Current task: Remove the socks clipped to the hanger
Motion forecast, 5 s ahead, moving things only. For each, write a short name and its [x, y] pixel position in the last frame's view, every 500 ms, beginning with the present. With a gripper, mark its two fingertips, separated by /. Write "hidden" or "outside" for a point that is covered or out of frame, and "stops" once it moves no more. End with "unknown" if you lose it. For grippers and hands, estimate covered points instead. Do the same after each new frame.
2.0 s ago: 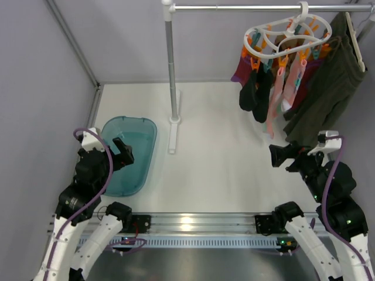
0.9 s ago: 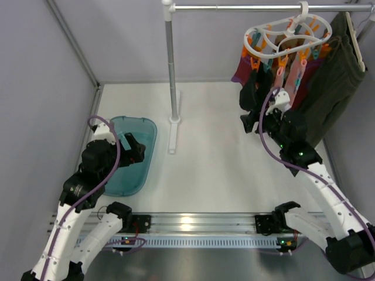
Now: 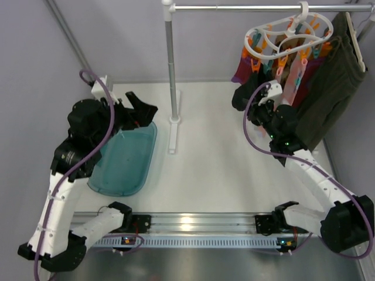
black sock: [245, 93] [242, 98] [243, 98] [245, 104] [241, 116] [223, 130] [163, 136] [129, 154] stops
pink patterned sock: [270, 104] [278, 102] [281, 98] [278, 100] [277, 100] [276, 101] [271, 103] [273, 104] stops
robot's left gripper: [137, 109]/[157, 106] [221, 64]/[246, 71] [244, 62]/[267, 73] [255, 62]/[265, 68] [257, 59]/[263, 62] [234, 65]/[258, 74] [117, 104]/[144, 94] [94, 124]/[122, 115] [171, 122]/[197, 127] [246, 107]/[269, 116] [261, 102]/[277, 108]
robot's right gripper: [243, 99]/[243, 99] [236, 103]/[236, 103] [236, 103]/[236, 103] [234, 104]/[234, 104] [238, 113]/[238, 113] [224, 127]/[224, 127] [167, 133]/[167, 133] [120, 152]/[132, 139] [203, 143]/[221, 132] [278, 121]/[305, 126] [294, 117]/[323, 124]

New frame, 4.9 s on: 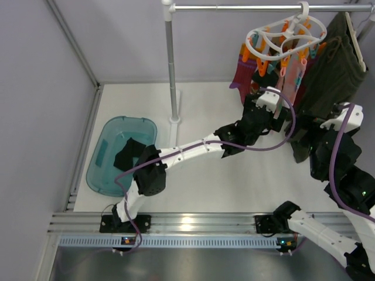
black sock: [265, 94] [258, 92] [253, 92] [251, 94] [248, 97] [215, 116] [152, 138] [121, 148] stops
pink patterned sock: [275, 102] [272, 100] [267, 99] [265, 100] [264, 101] [260, 104] [263, 102] [267, 103] [270, 104] [270, 102] [266, 99]
pink patterned sock: [291, 85] [292, 84] [288, 87] [283, 91] [283, 91] [282, 95] [286, 92] [289, 88] [289, 89] [290, 87] [288, 90]
robot's left gripper: [258, 104]/[281, 112] [254, 108]/[254, 108] [246, 110]/[246, 110] [244, 113]/[244, 113] [243, 113]/[243, 113] [220, 120]/[220, 120] [142, 114]/[142, 114] [111, 139]/[128, 126] [199, 129]/[220, 135] [253, 111]/[273, 120] [252, 115]/[252, 115]
robot's right gripper: [295, 117]/[323, 125] [287, 116]/[316, 120] [257, 88]/[279, 86] [251, 73]/[270, 71] [253, 65]/[264, 64] [254, 61]/[259, 61] [232, 78]/[254, 72] [248, 105]/[271, 98] [269, 113]/[295, 112] [277, 116]/[303, 117] [278, 113]/[304, 115]

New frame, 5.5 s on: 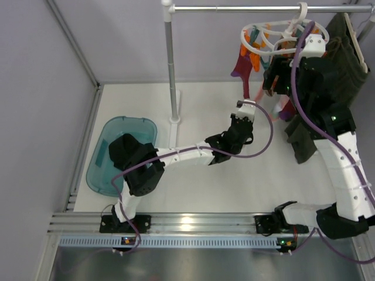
pink patterned sock: [261, 96] [264, 101] [265, 102] [265, 102] [264, 107] [222, 134] [155, 146] [130, 151] stops
pink patterned sock: [285, 94] [284, 92] [285, 93] [284, 94] [284, 93] [283, 93] [289, 90] [290, 87] [289, 89] [287, 91] [274, 94]
maroon sock with purple stripes: [243, 69] [242, 73] [245, 73] [246, 72] [244, 72] [243, 71] [242, 77] [244, 78] [244, 77] [243, 73] [239, 73]
robot's left gripper: [246, 118]/[246, 118] [254, 126]/[254, 126] [254, 126]/[254, 126] [255, 127]/[255, 127] [251, 130]/[251, 130] [219, 138]/[219, 138] [132, 126]/[132, 126] [112, 146]/[130, 133] [127, 133]/[147, 125] [148, 135]/[165, 137] [152, 112]/[168, 116]
robot's right gripper: [266, 72]/[286, 73] [271, 66]/[286, 67] [272, 60]/[286, 61] [273, 59]/[281, 60] [274, 59]/[279, 59] [257, 59]/[276, 59] [241, 92]/[264, 87] [252, 116]/[275, 113] [271, 116]/[294, 120] [272, 102]/[288, 103] [263, 101]/[263, 101]

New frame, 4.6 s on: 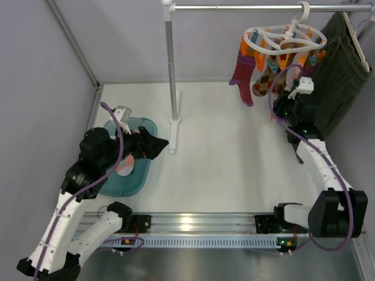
pink patterned sock: [287, 91] [270, 95] [264, 94] [264, 99] [265, 101] [265, 103] [263, 106] [253, 128] [228, 135] [153, 136] [130, 138]
maroon sock with purple stripes: [243, 72] [237, 73] [246, 67] [251, 68] [253, 68] [253, 70] [258, 70] [256, 64] [247, 66] [239, 83] [243, 69]
robot's left gripper: [151, 136]/[167, 141] [157, 98]/[175, 101] [249, 69]/[272, 83] [279, 63]/[299, 80] [276, 58]/[294, 70] [285, 59]/[294, 66] [288, 58]/[292, 61] [275, 62]/[290, 72] [199, 81]/[223, 84] [97, 129]/[120, 117] [106, 131]/[130, 124]
robot's right gripper: [275, 102]/[282, 103] [258, 101]/[258, 101] [247, 103]/[247, 103] [251, 109]/[251, 109] [250, 112]/[250, 112] [248, 113]/[248, 113] [247, 119]/[247, 119] [245, 133]/[245, 133] [234, 131]/[234, 131] [151, 133]/[151, 133] [134, 143]/[147, 131]

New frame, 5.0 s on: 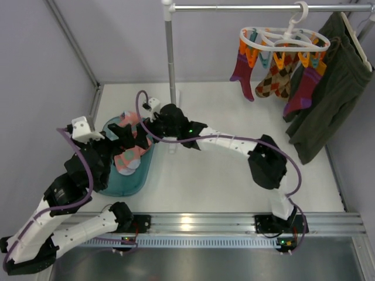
maroon sock with purple stripes: [243, 69] [243, 74] [241, 71] [241, 70] [233, 62] [223, 61] [216, 64] [223, 80] [234, 93] [255, 105] [254, 105]
robot's left gripper: [106, 131]/[130, 124] [181, 139]/[200, 147] [223, 119]/[242, 126] [238, 93]/[259, 96] [231, 95]/[232, 95] [212, 91]/[213, 91] [194, 75]/[194, 75] [208, 100]/[208, 100] [227, 121]/[228, 121] [257, 138]/[257, 138] [258, 136]/[258, 136]
robot's right gripper: [134, 143]/[147, 131] [241, 124]/[262, 119] [268, 123]/[291, 127] [269, 124]/[292, 127] [263, 132]/[284, 132] [266, 129]/[287, 131] [270, 126]/[291, 131] [256, 128]/[274, 126] [252, 128]/[268, 121] [262, 113]/[280, 108] [245, 100]/[259, 96]

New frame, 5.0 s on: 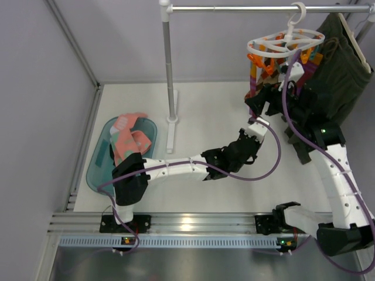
maroon sock with purple stripes: [254, 105] [252, 101] [259, 104] [272, 111] [266, 109] [256, 113] [254, 114] [253, 112] [253, 111] [249, 107] [241, 107]
robot's left gripper: [258, 136]/[258, 136] [254, 137]/[255, 137] [222, 131]/[243, 142] [224, 87]/[243, 95] [243, 73]/[262, 81] [254, 65]/[267, 69] [261, 72]/[271, 75] [269, 71]/[284, 78] [243, 83]/[266, 93] [230, 65]/[253, 71] [236, 57]/[255, 62]
robot's right gripper: [245, 100]/[259, 96] [245, 87]/[245, 87] [256, 96]/[256, 96] [267, 110]/[267, 110] [259, 108]/[259, 108] [247, 114]/[247, 114] [247, 114]/[247, 114] [246, 115]/[246, 115] [247, 113]/[247, 113] [236, 112]/[236, 112] [226, 114]/[226, 114]

